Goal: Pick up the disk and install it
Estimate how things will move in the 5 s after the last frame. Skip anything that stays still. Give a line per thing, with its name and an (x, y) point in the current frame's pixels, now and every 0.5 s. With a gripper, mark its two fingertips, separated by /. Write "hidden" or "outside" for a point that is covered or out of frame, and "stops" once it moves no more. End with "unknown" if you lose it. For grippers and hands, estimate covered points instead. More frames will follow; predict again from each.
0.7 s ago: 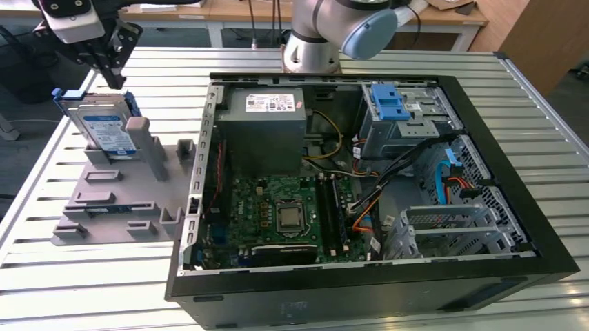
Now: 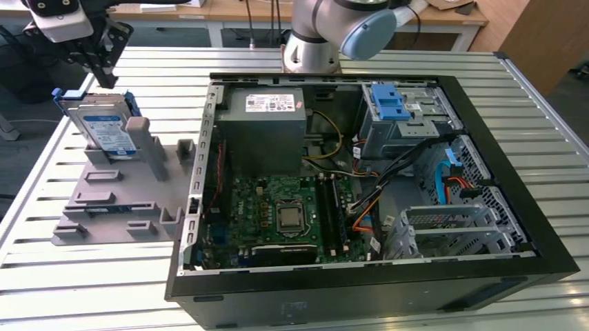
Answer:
gripper: (111, 85)/(111, 85) (105, 84)/(105, 84) (100, 84)/(99, 84) (94, 83)/(94, 83) (88, 83)/(88, 83) (83, 82)/(83, 82) (77, 82)/(77, 82) stops

